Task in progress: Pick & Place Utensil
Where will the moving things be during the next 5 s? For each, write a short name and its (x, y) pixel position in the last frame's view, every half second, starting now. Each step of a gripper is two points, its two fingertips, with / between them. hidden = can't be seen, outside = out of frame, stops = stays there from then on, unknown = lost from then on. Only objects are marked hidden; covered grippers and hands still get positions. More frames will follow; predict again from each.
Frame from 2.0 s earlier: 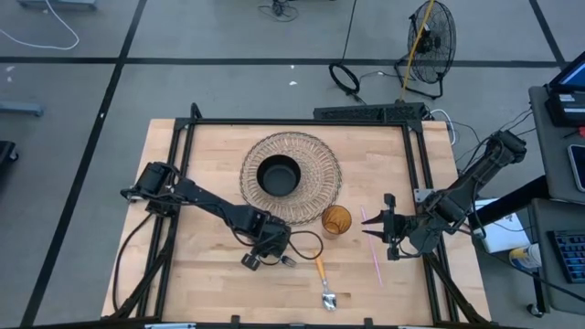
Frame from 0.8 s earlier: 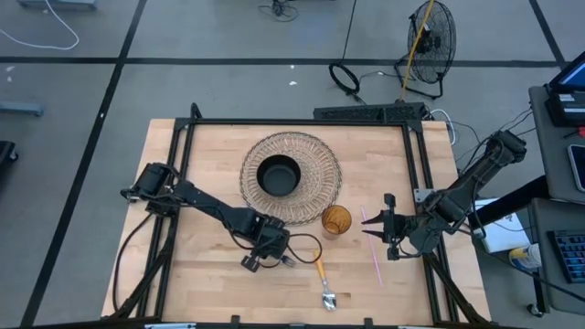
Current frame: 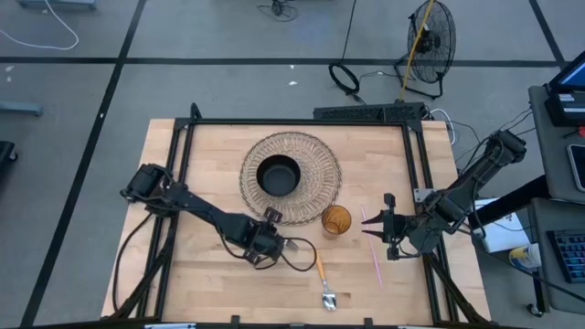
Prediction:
fork with pink handle: (271, 235) (271, 225) (268, 213) (263, 198) (260, 177) (259, 165) (259, 163) (261, 165) stops
robot's left gripper: (276, 233)/(274, 235) (274, 223)/(273, 225) (272, 215)/(271, 217) (266, 196)/(265, 198) (263, 172)/(262, 174) (260, 159)/(259, 162) (260, 159)/(259, 162) (262, 162)/(260, 165) stops

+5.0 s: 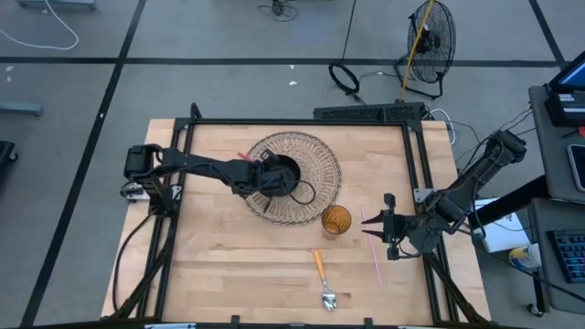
fork with pink handle: (261, 168) (262, 170) (265, 171) (272, 170) (279, 169) stops
robot's left gripper: (262, 166)/(261, 167) (261, 169)/(260, 170) (260, 168)/(258, 171) (260, 163)/(257, 167) (259, 157)/(258, 161) (275, 202)/(274, 208) (271, 231)/(270, 237) (267, 235)/(267, 241) stops
robot's right gripper: (362, 230)/(362, 224) (362, 230)/(362, 224) (362, 230)/(362, 224) (362, 230)/(362, 224) (362, 231)/(362, 225) (363, 239)/(362, 233) (353, 263)/(352, 258) (341, 284)/(339, 279) (333, 295)/(331, 289) (337, 298)/(336, 293) (339, 304)/(338, 299)

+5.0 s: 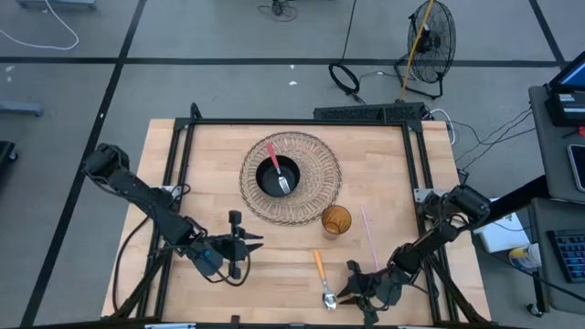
spoon with orange handle: (324, 280) (323, 281) (316, 277) (311, 271) (311, 271) (307, 273) (303, 274) (298, 275) (297, 276) stops
robot's left gripper: (264, 238)/(264, 244) (264, 238)/(264, 244) (264, 239)/(264, 245) (264, 243)/(263, 250) (287, 259)/(286, 265) (293, 260)/(291, 265) (284, 261)/(283, 266) (270, 257)/(270, 263) (273, 264)/(272, 270) (289, 271)/(286, 276) (297, 276)/(294, 281)
robot's right gripper: (339, 304)/(338, 299) (334, 306)/(334, 304) (323, 292)/(323, 291) (314, 281)/(314, 280) (329, 280)/(329, 280) (322, 276)/(322, 276) (315, 269)/(315, 268) (301, 274)/(301, 274) (302, 271)/(302, 271) (318, 275)/(318, 271) (343, 272)/(343, 266)

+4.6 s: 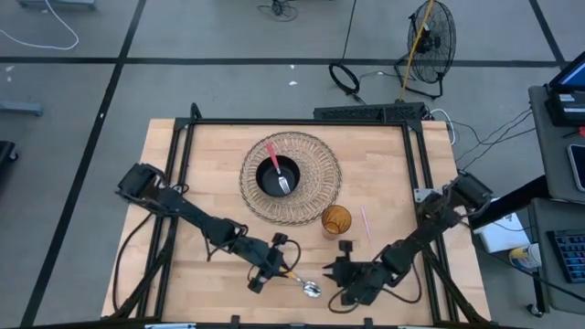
spoon with orange handle: (294, 277) (294, 277) (293, 278) (292, 278) (293, 277) (293, 273) (293, 266) (292, 257) (291, 252) stops
robot's left gripper: (291, 273)/(288, 278) (297, 275)/(294, 280) (298, 271)/(292, 282) (298, 269)/(293, 280) (295, 271)/(291, 279) (289, 268)/(288, 271) (291, 256)/(290, 259) (287, 249)/(286, 251) (290, 247)/(287, 261) (287, 254)/(287, 257) (287, 247)/(286, 249)
robot's right gripper: (323, 274)/(323, 269) (347, 267)/(347, 261) (351, 260)/(351, 254) stops

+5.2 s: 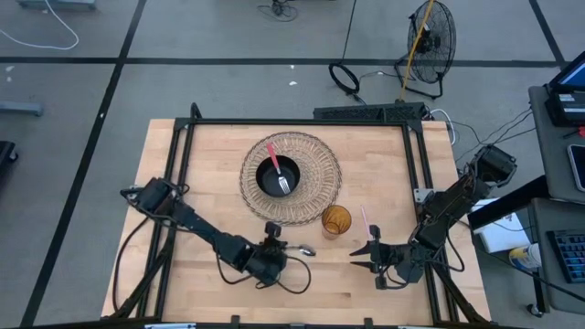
spoon with orange handle: (285, 247) (284, 240) (284, 233) (284, 230) (286, 231) (286, 233) (285, 236) (282, 238) (277, 236) (272, 230) (267, 216)
robot's left gripper: (286, 244)/(286, 246) (286, 241)/(286, 241) (297, 235)/(296, 245) (296, 228)/(297, 239) (295, 230)/(295, 235) (293, 234)/(293, 235) (290, 238)/(290, 238) (288, 238)/(288, 238) (285, 233)/(285, 233) (282, 230)/(282, 230) (277, 218)/(277, 218)

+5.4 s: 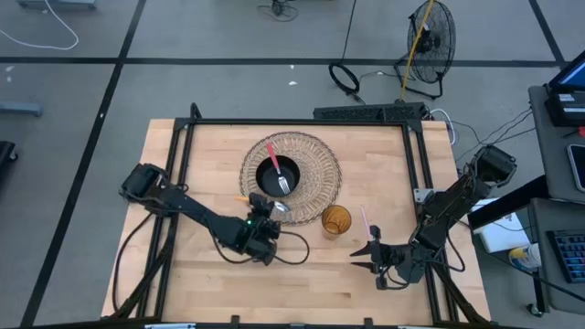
spoon with orange handle: (263, 204) (260, 189) (257, 180) (258, 175) (259, 172) (260, 172) (262, 172) (264, 173) stops
robot's left gripper: (274, 203)/(274, 203) (269, 188)/(269, 188) (268, 179)/(268, 179) (267, 173)/(267, 173) (268, 171)/(268, 171) (268, 172)/(268, 172) (268, 170)/(268, 170) (271, 174)/(271, 174) (274, 177)/(274, 177) stops

